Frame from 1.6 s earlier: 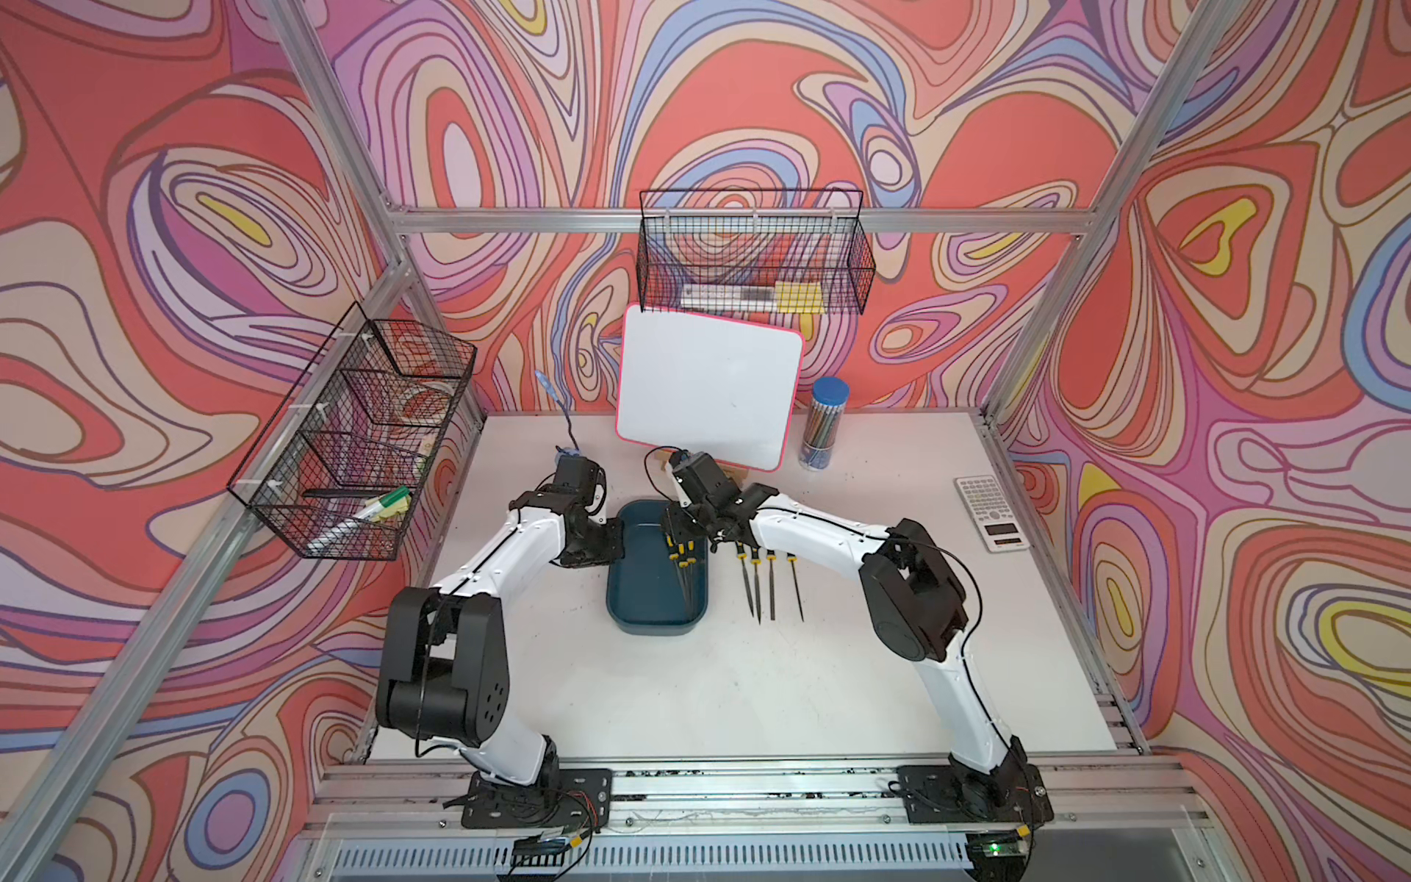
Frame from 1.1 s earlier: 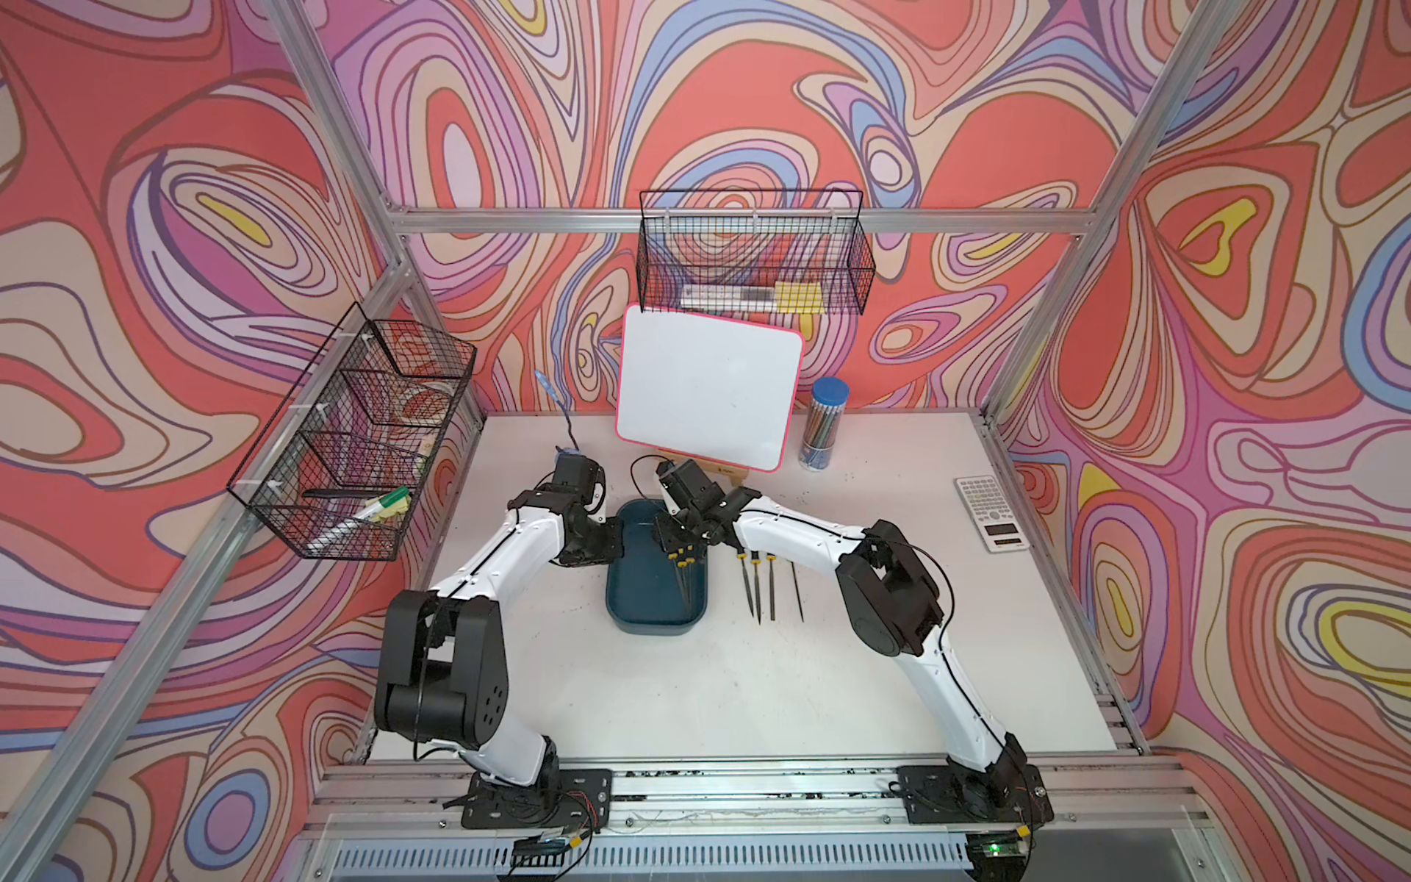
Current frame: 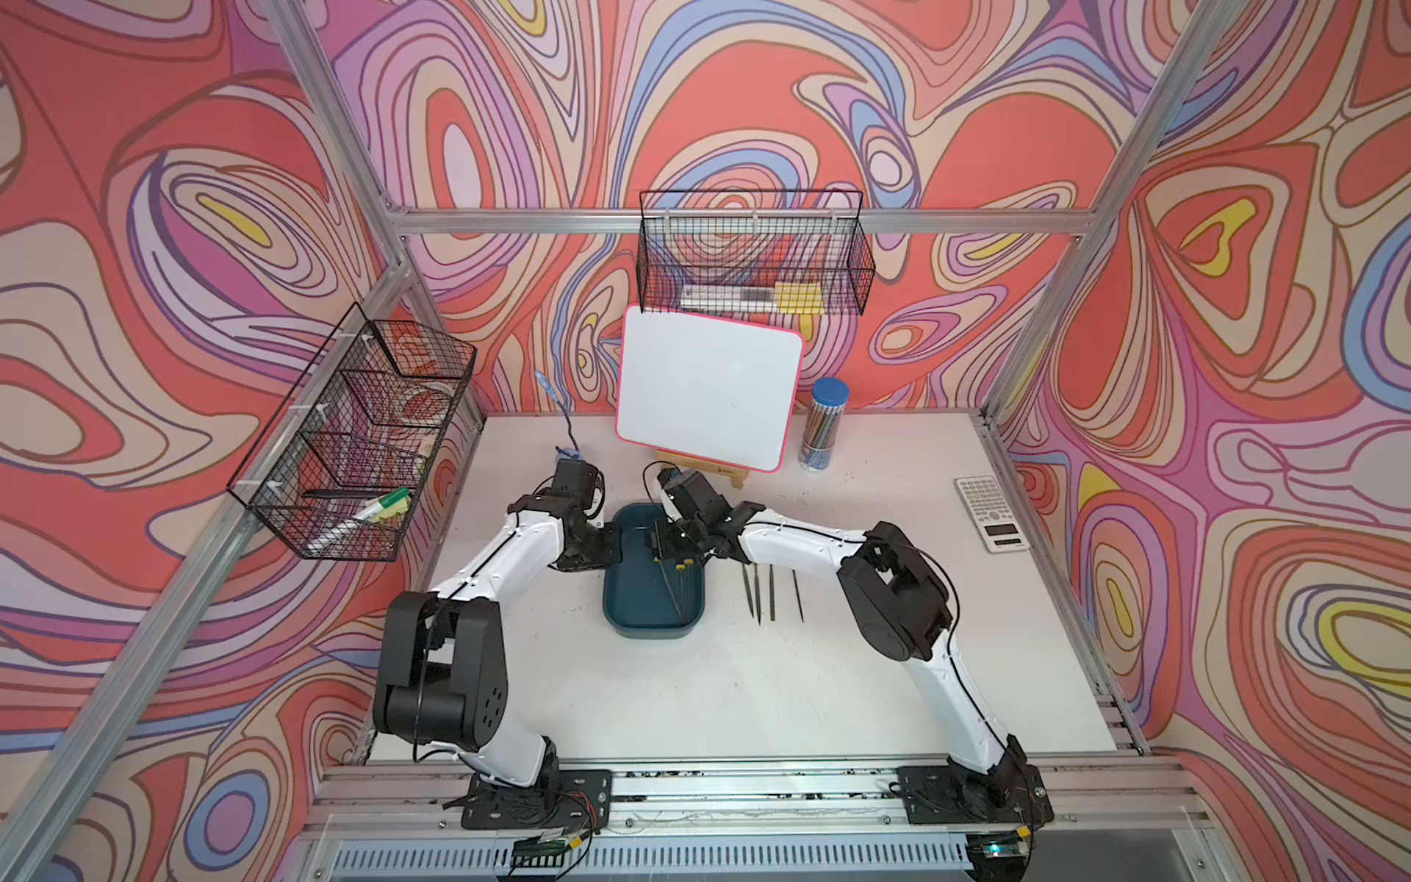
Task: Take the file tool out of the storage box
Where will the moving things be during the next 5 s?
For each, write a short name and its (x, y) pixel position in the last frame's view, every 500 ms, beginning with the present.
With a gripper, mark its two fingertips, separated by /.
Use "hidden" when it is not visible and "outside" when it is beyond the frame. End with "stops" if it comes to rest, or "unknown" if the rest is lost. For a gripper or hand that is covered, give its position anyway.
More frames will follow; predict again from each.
file with black-yellow handle: (668, 573) (743, 579) (813, 584) stops
file with black-yellow handle: (681, 580) (681, 580) (681, 580) (681, 580) (681, 580) (679, 578) (676, 572) (670, 572) (665, 573) (661, 574) (653, 578)
robot's right gripper: (647, 541)/(654, 540) (727, 480)/(734, 481) (804, 546)/(811, 546) (802, 545)/(809, 545) (793, 530)/(811, 530) (678, 514)/(696, 508) (662, 543)/(680, 537) (656, 554)/(674, 549) (650, 555)/(668, 551) (646, 556)/(663, 553) (640, 560)/(658, 557)

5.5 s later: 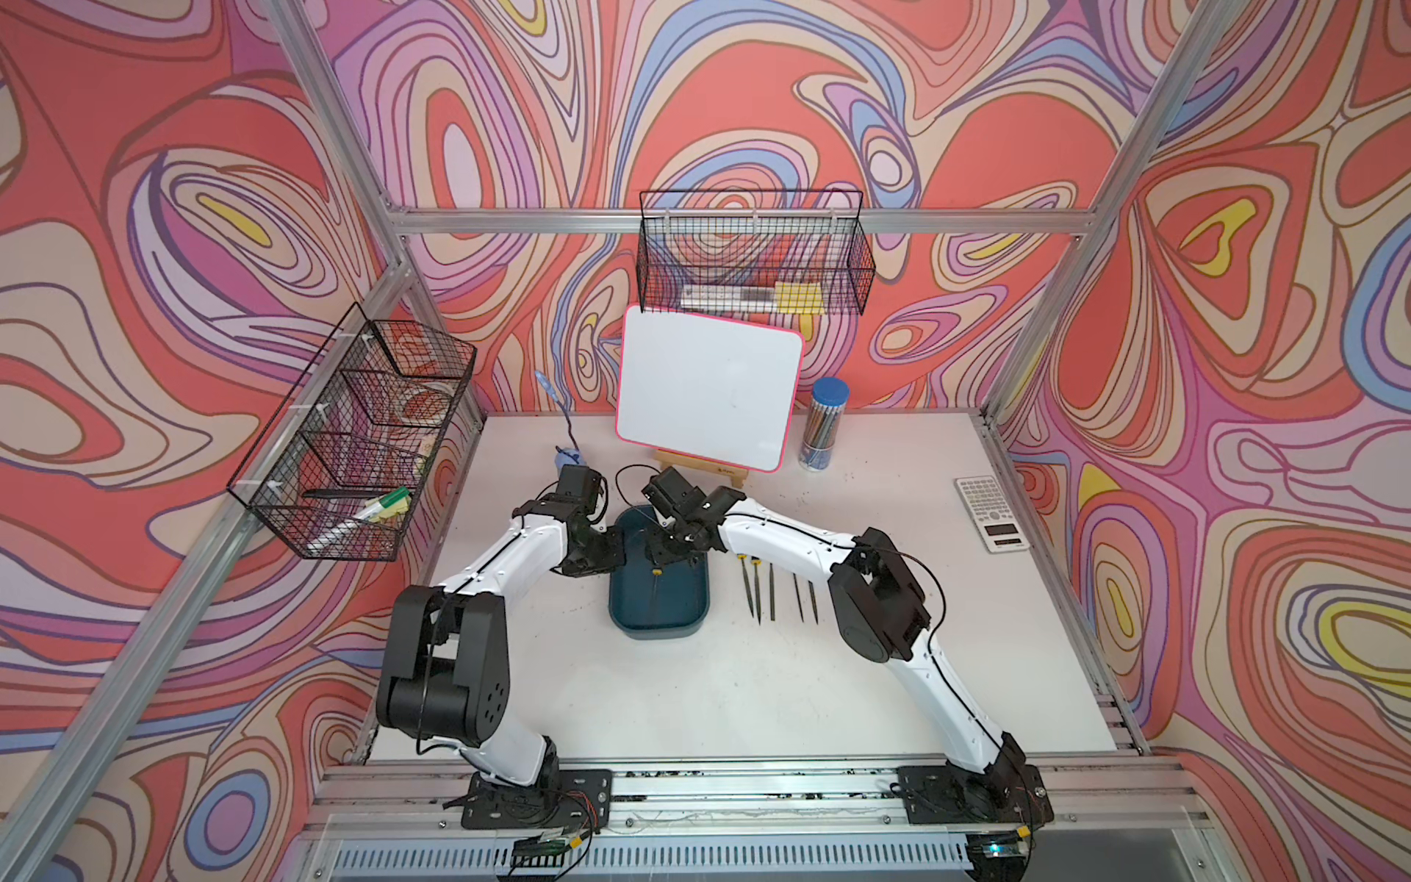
file with black-yellow handle: (657, 580) (657, 580) (657, 579) (661, 564) (698, 529) (726, 560) stops
file with black-yellow handle: (694, 576) (694, 576) (694, 576) (694, 575) (690, 573) (688, 573) (688, 573) (688, 573) (676, 574) (639, 578) (632, 566)
robot's right gripper: (649, 554)/(669, 549) (650, 560)/(669, 556) (655, 561)/(662, 559) (645, 549)/(651, 548) (709, 491)/(714, 492) (718, 528)/(723, 529) (718, 541)/(724, 541) (717, 545)/(728, 545) (701, 517)/(717, 516) (688, 499)/(704, 497) (640, 520)/(658, 518)

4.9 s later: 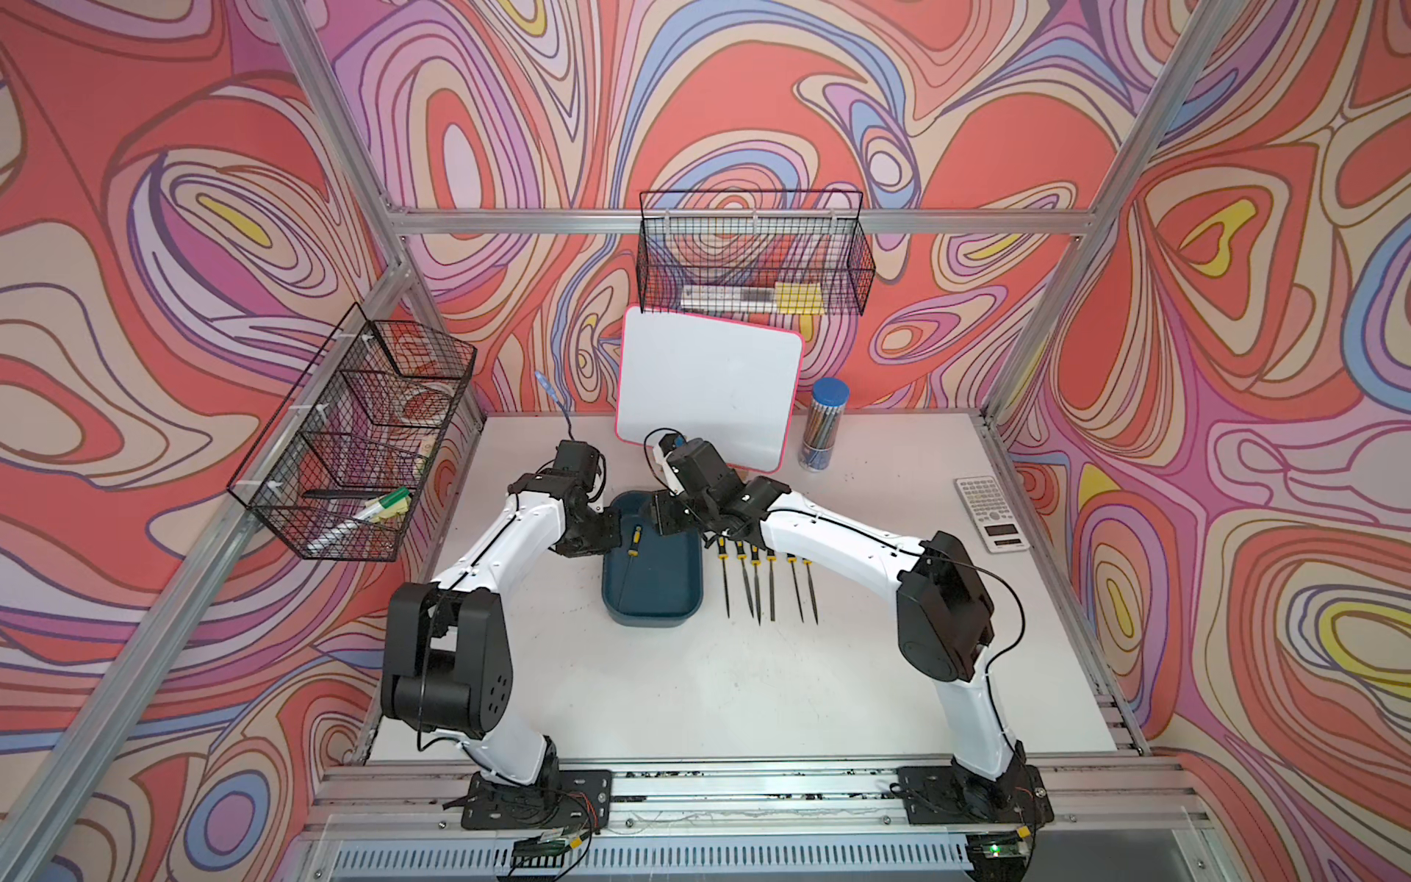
file with black-yellow handle: (628, 564) (657, 573) (692, 582) (692, 580) (692, 573) (644, 578) (624, 580) (628, 577) (647, 571) (659, 568) (673, 557)
robot's right gripper: (643, 513)/(659, 510) (644, 558)/(664, 557) (651, 532)/(672, 530) (667, 542)/(689, 538) (668, 540)/(690, 535) (659, 539)/(683, 534) (641, 562)/(665, 560) (630, 561)/(654, 561) (633, 555)/(656, 556) (651, 553)/(655, 553) (651, 534)/(656, 534)

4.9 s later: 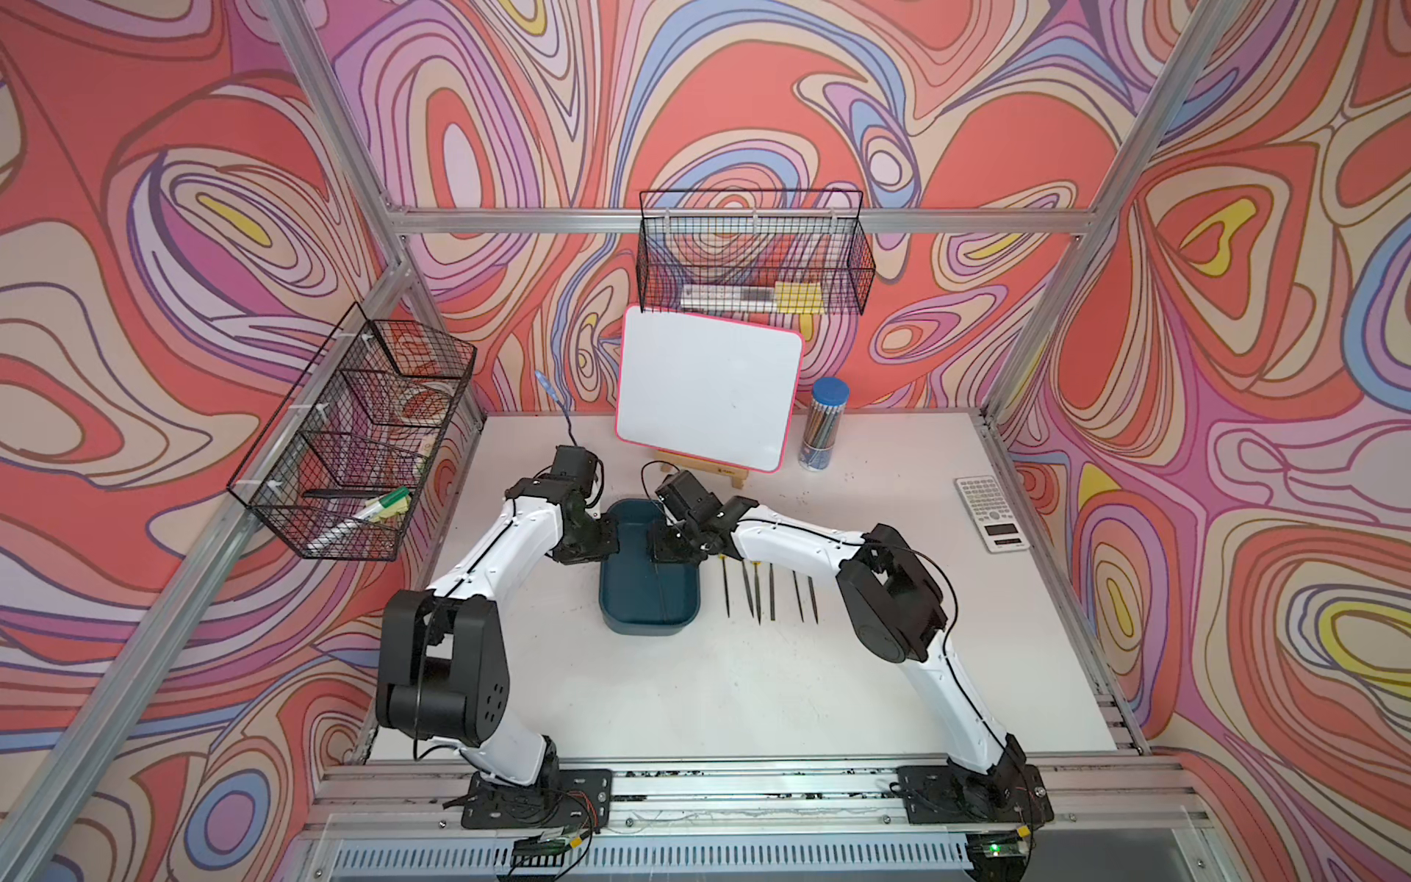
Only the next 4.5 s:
file with black-yellow handle: (659, 567) (716, 536) (810, 557) (834, 569) stops
robot's left gripper: (607, 549)/(610, 548) (609, 558)/(612, 557) (595, 550)/(631, 544) (593, 539)/(632, 532) (593, 539)/(632, 532) (588, 536)/(634, 527) (549, 523)/(602, 515) (534, 542)/(588, 536) stops
robot's right gripper: (650, 550)/(655, 550) (718, 504)/(723, 505) (816, 531)/(821, 532) (829, 547)/(834, 547) (825, 548)/(830, 548) (817, 547)/(838, 547) (858, 467)/(913, 474) (910, 513)/(966, 524) (893, 517)/(946, 522) (890, 509)/(943, 514)

